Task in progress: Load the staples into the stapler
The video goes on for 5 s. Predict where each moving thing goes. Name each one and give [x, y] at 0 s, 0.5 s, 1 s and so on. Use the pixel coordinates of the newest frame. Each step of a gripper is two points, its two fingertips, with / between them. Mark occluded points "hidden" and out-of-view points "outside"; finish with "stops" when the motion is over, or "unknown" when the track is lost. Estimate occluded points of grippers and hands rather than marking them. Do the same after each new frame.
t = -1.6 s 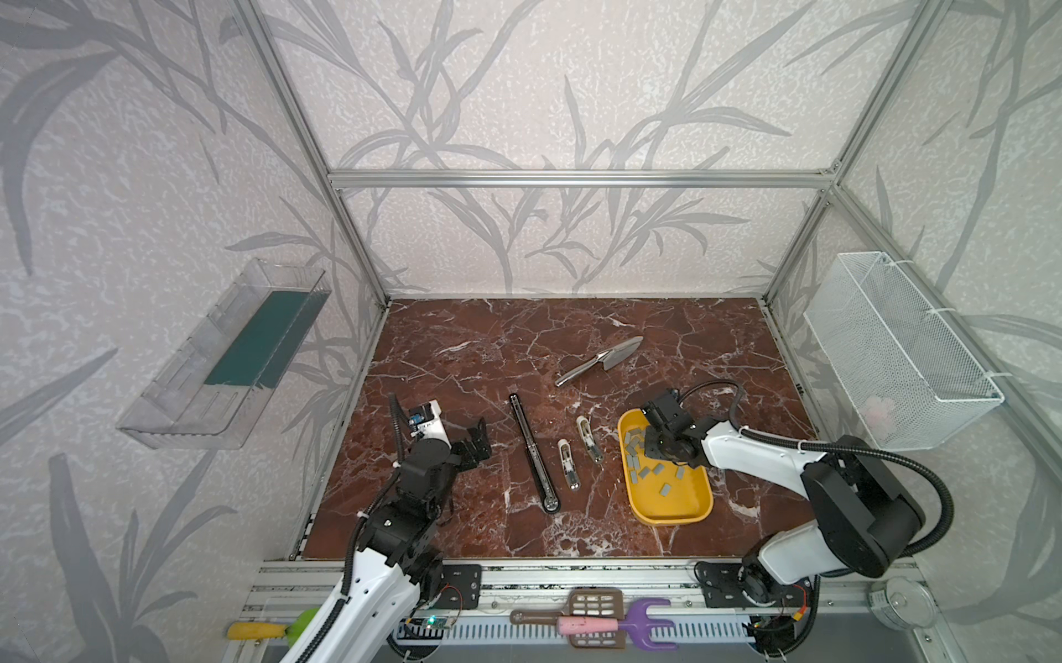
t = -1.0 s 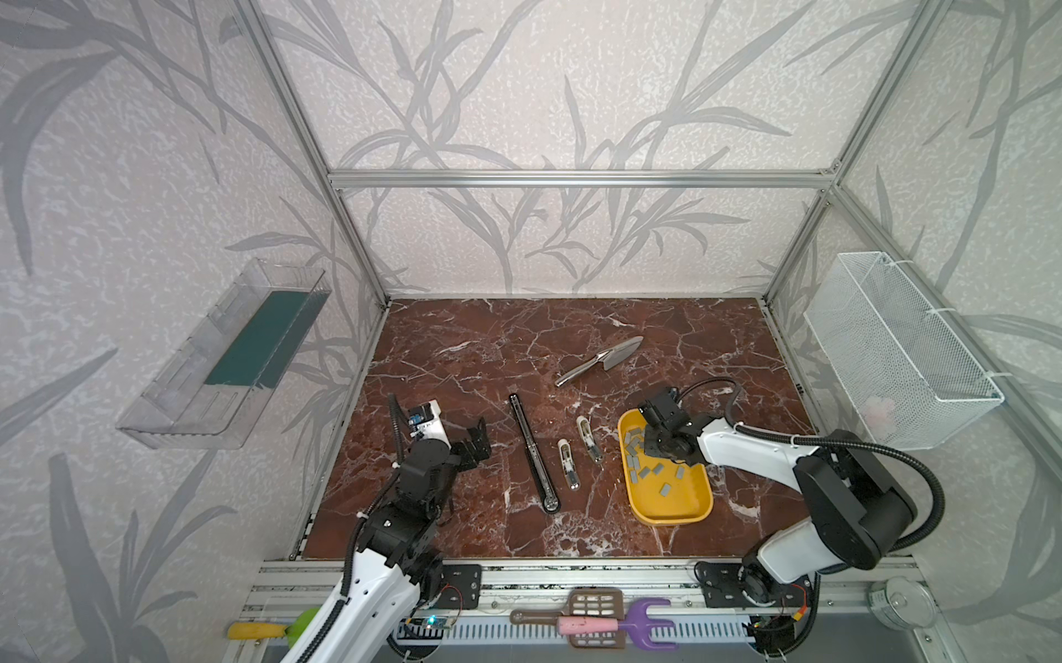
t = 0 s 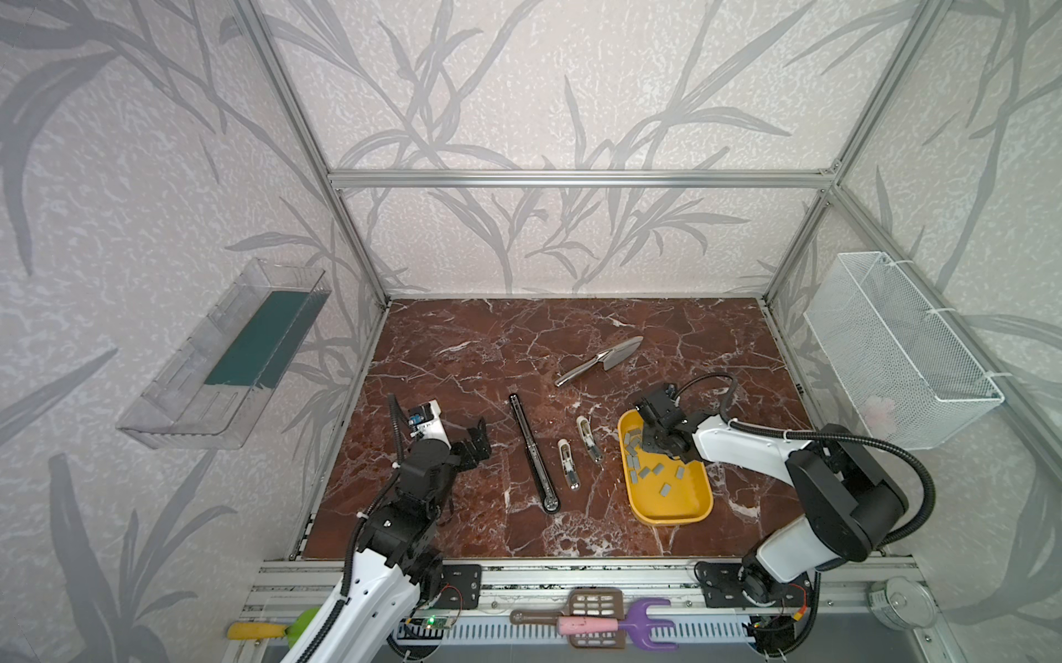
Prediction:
robot's right gripper: [659, 436]/[663, 436] [667, 438]/[672, 439] [631, 444]/[635, 443] [568, 459]/[572, 457] [554, 468]/[558, 467] [545, 464]/[549, 462] [540, 477]/[544, 474] stops

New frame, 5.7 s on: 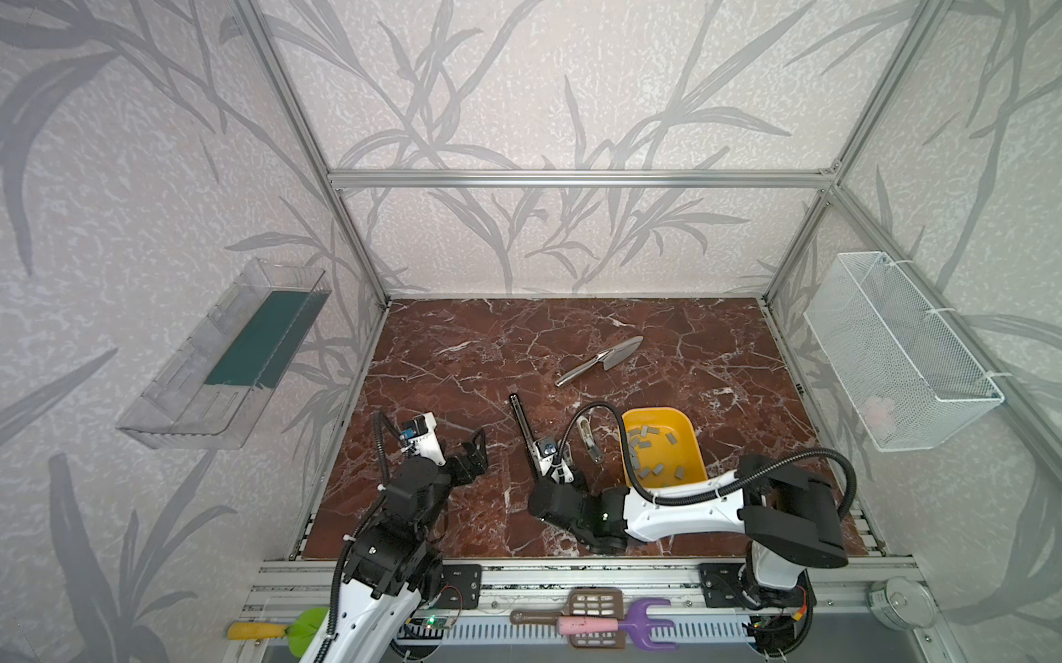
robot's right gripper: [539, 474]/[543, 472] [539, 476]/[543, 474] [539, 474]/[543, 472] [542, 477]/[546, 475] [540, 480]/[544, 477] [539, 480]/[543, 477] [540, 480]/[544, 477] [540, 481]/[544, 479] [544, 486]/[548, 484] [547, 497]/[556, 491] [548, 501]/[563, 492]

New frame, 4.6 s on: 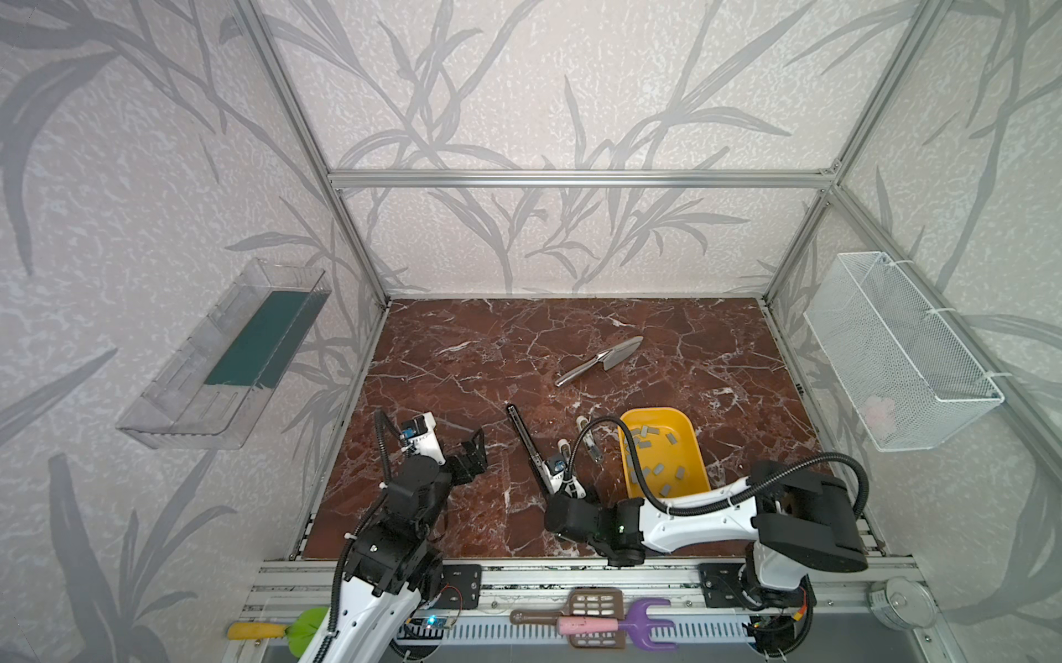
robot's right gripper: [547, 498]/[556, 492] [548, 504]/[564, 494] [549, 503]/[557, 498] [535, 486]/[543, 482] [530, 480]/[555, 467] [593, 446]/[636, 431] [643, 439]/[684, 434] [668, 437]/[697, 439] [662, 439]/[690, 439] [655, 435]/[682, 432] [654, 434]/[675, 432]

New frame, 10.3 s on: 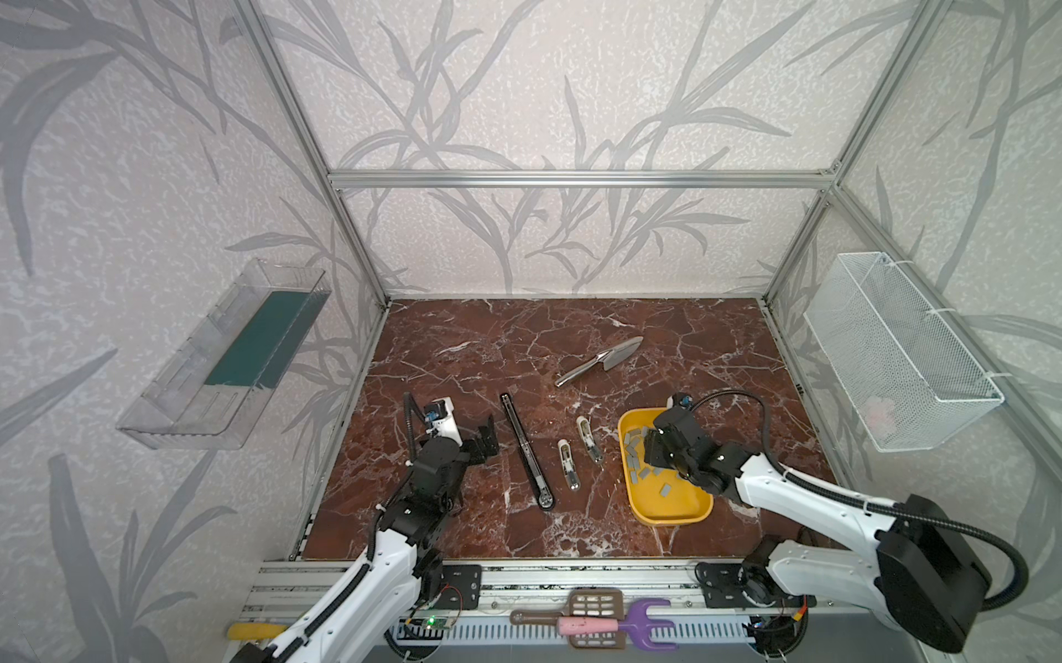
robot's left gripper: [452, 422]/[491, 415] [452, 422]/[491, 416] [452, 422]/[491, 416] [452, 422]/[491, 416] [452, 422]/[491, 416] [452, 422]/[492, 416] [459, 429]/[498, 424] [471, 423]/[508, 422] stops
robot's right gripper: [645, 439]/[669, 443] [641, 451]/[660, 457] [639, 445]/[649, 447] [639, 443]/[646, 444] [641, 444]/[645, 444] [645, 441]/[649, 441] [641, 427]/[645, 426] [578, 442]/[582, 440] [564, 447]/[568, 444] stops

